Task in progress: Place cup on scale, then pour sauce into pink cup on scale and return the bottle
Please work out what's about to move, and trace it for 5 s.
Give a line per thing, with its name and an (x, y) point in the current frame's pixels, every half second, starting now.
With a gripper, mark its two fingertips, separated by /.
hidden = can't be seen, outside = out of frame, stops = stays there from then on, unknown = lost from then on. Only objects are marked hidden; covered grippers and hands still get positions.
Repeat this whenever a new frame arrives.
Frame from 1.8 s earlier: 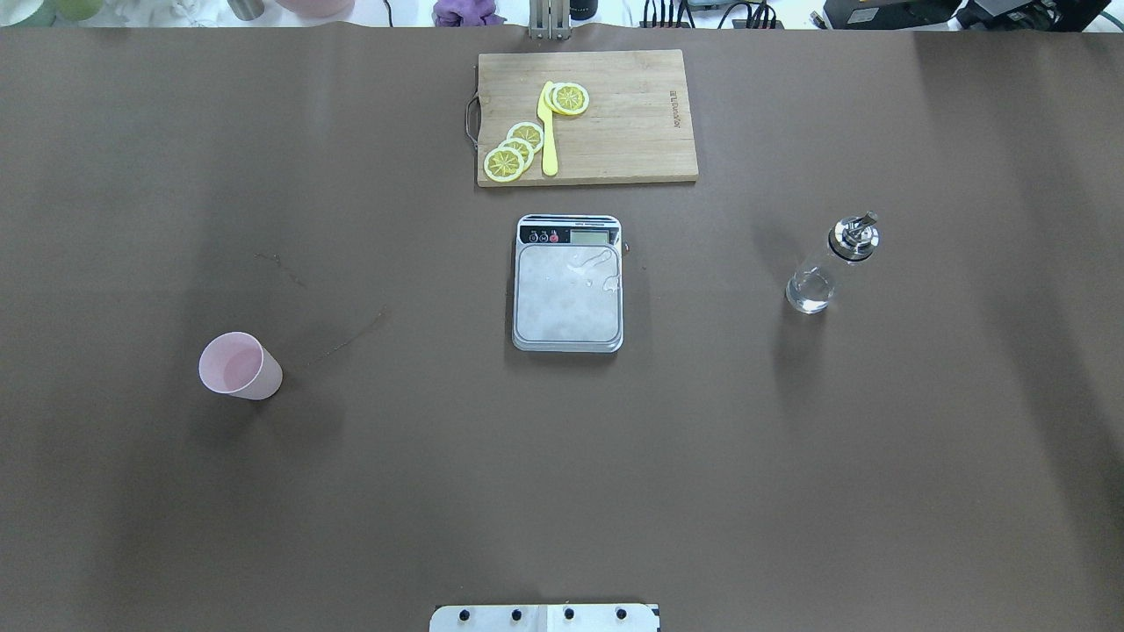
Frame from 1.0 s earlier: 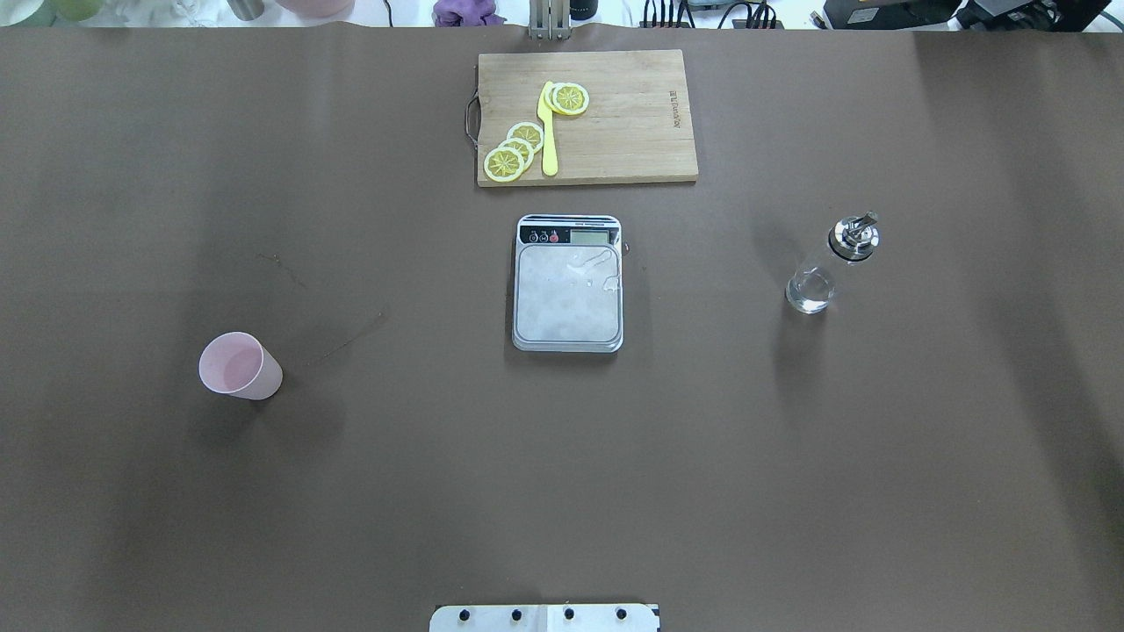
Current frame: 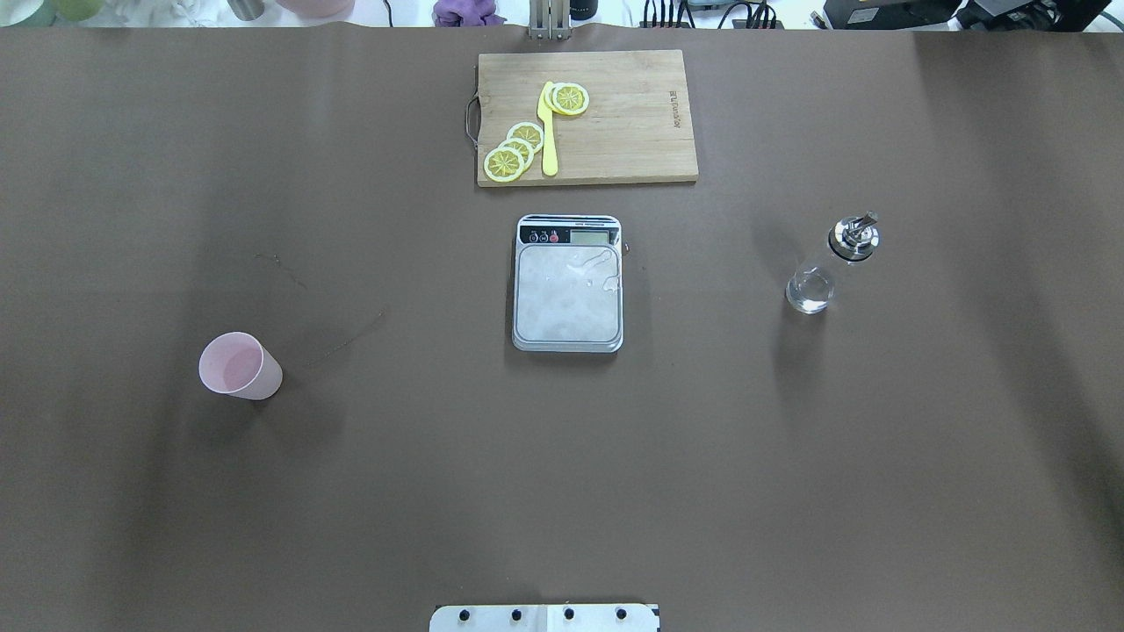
robot's left gripper: outside outside outside outside/(3, 161) (80, 220)/(142, 234) (150, 283)/(204, 299) (183, 317)/(227, 333) (200, 341)/(232, 355) (197, 351)/(218, 361) (205, 355)/(213, 358) (209, 351)/(210, 352)

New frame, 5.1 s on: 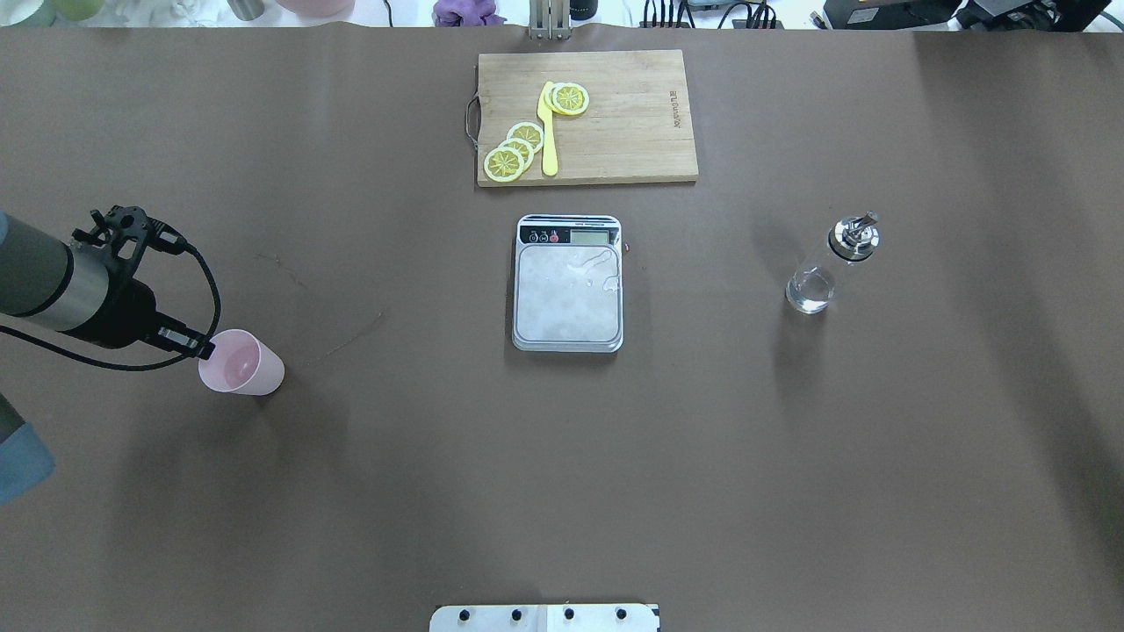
pink plastic cup: (241, 362) (247, 358) (302, 323) (369, 282) (448, 256) (521, 255) (552, 256) (565, 255) (568, 255) stops
robot's left gripper: (209, 350)/(210, 351) (216, 345)/(216, 346) (259, 318)/(260, 318) (336, 273)/(338, 273) (411, 246)/(413, 246) (490, 250)/(492, 250) (526, 251)/(527, 251) (533, 247)/(534, 247) (538, 246)/(539, 246) stops

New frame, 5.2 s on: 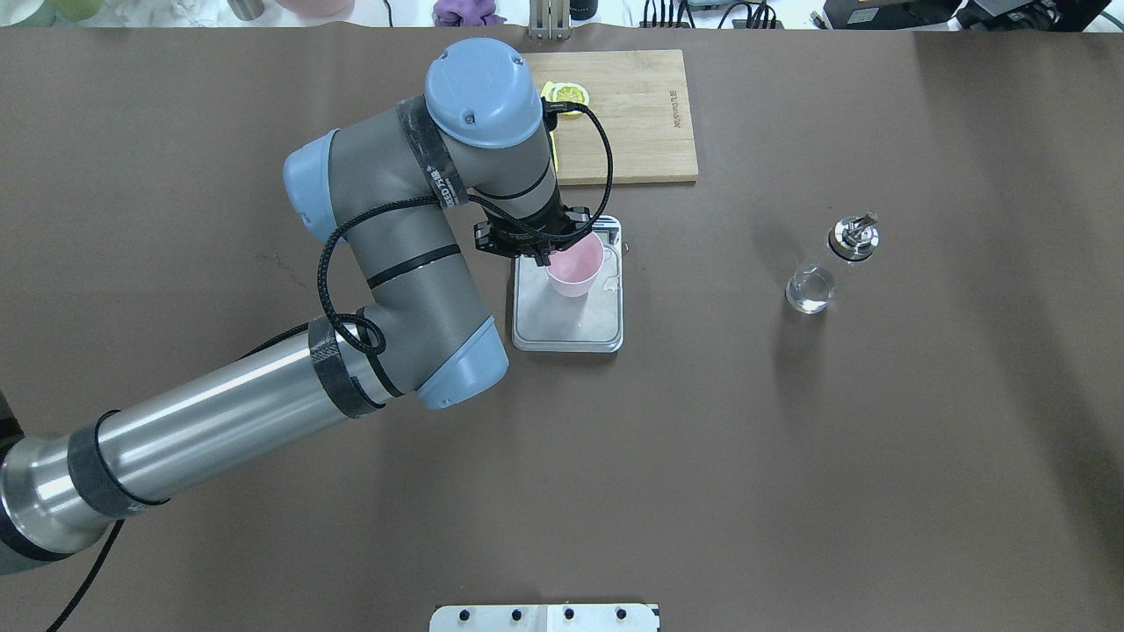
robot's left gripper: (543, 257)/(544, 257) (544, 263)/(546, 262) (543, 263)/(550, 262) (522, 262)/(578, 256) (476, 245)/(551, 240) (296, 172)/(374, 186) (26, 110)/(101, 138) outside outside outside outside
robot's right gripper: outside outside outside outside outside outside outside (1063, 252)/(1110, 227) (1001, 267)/(1051, 240) (946, 290)/(984, 250) (929, 289)/(956, 246)

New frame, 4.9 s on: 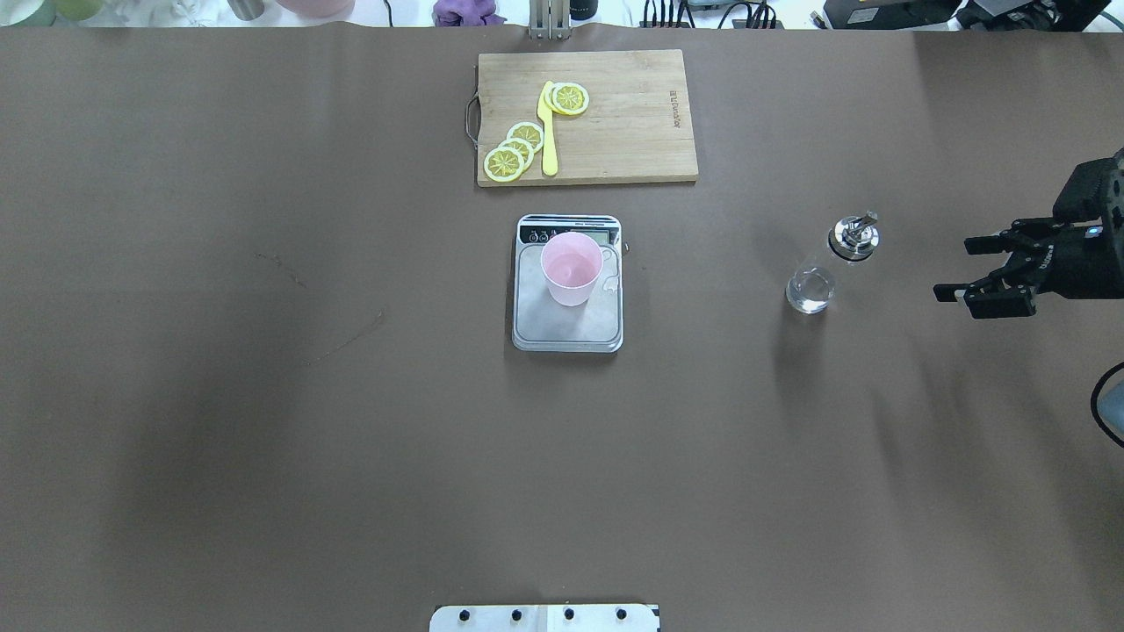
clear glass bottle with metal spout: (831, 265) (831, 265) (831, 265) (831, 265) (831, 265) (831, 265) (831, 265) (829, 265) (825, 254) (825, 229) (819, 203)
robot's right gripper: (933, 291)/(962, 248) (892, 291)/(913, 247) (865, 305)/(881, 258) (844, 301)/(861, 253) (832, 300)/(850, 252) (815, 302)/(834, 254) (809, 301)/(828, 254) (805, 294)/(819, 260) (800, 286)/(813, 252) (802, 262)/(817, 230) (796, 239)/(814, 209)

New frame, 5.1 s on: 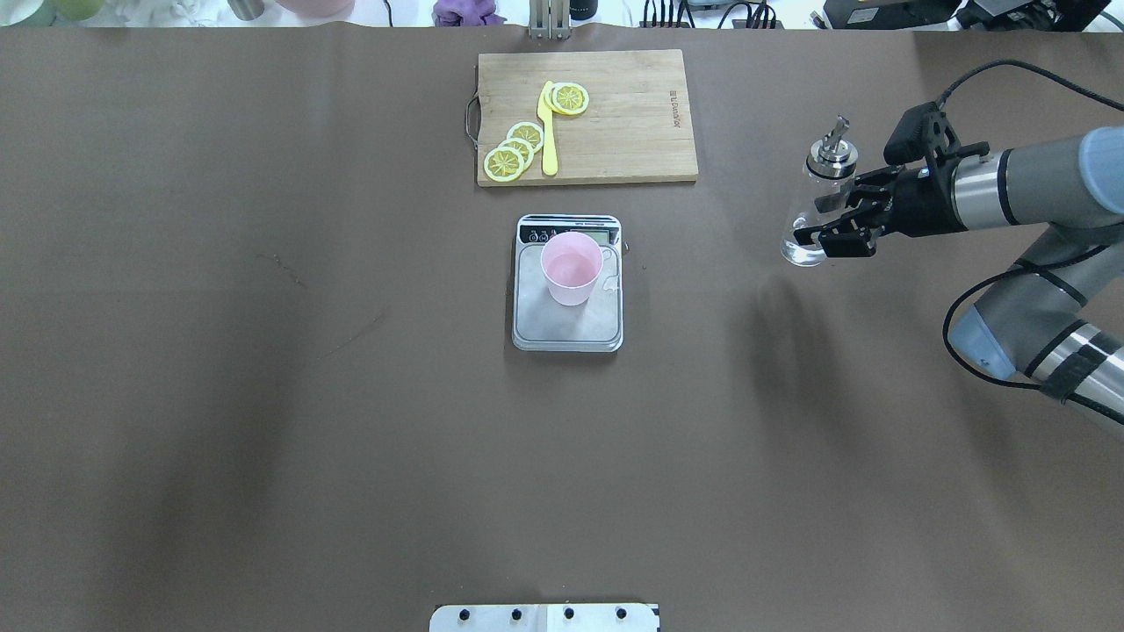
clear glass bottle with metal spout: (818, 200) (802, 194) (779, 200) (751, 217) (727, 234) (708, 245) (692, 251) hidden hidden hidden hidden
robot's right gripper: (796, 237)/(814, 207) (784, 228)/(807, 197) (771, 237)/(794, 200) (750, 254)/(774, 212) (741, 269)/(763, 225) (736, 280)/(755, 234) (739, 289)/(756, 242) (746, 288)/(762, 238) (758, 288)/(772, 236) (746, 293)/(758, 240) (723, 288)/(735, 236)

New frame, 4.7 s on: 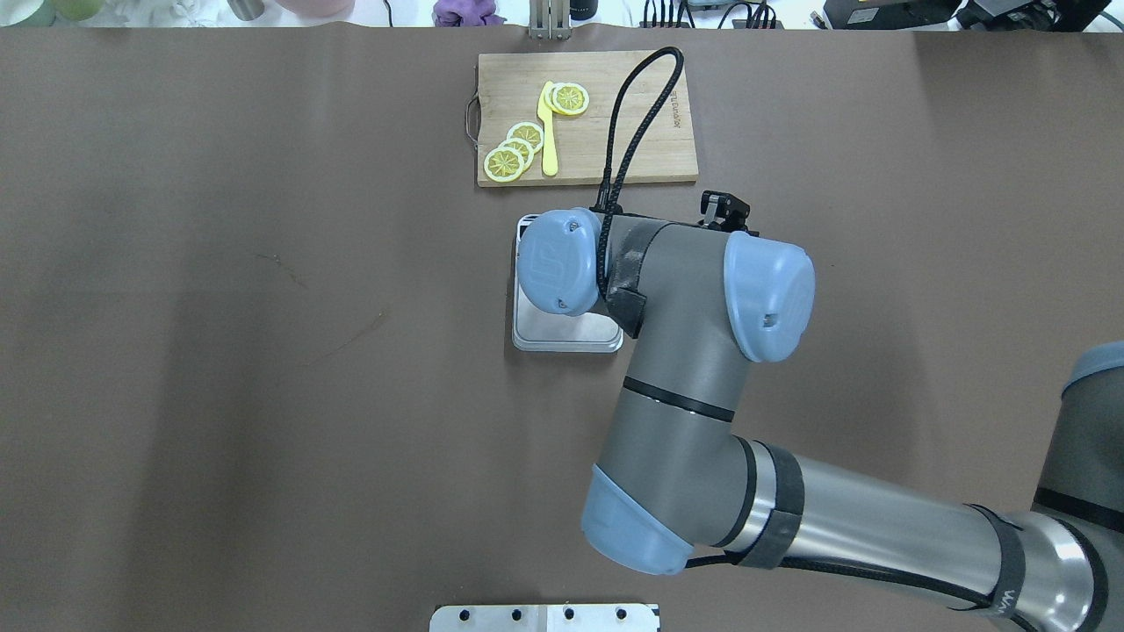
clear glass bottle with metal spout: hidden hidden hidden (713, 256) (714, 255) (714, 254) (710, 252) (702, 248) (711, 248) (731, 243) (755, 235)
robot's right gripper: (737, 291)/(749, 238) (727, 289)/(737, 236) (730, 285)/(739, 231) (745, 282)/(752, 227) (747, 281)/(753, 225) (745, 281)/(752, 224) (740, 279)/(748, 223) (724, 275)/(733, 220) (731, 278)/(743, 224) (737, 269)/(754, 217) (756, 252)/(778, 203)

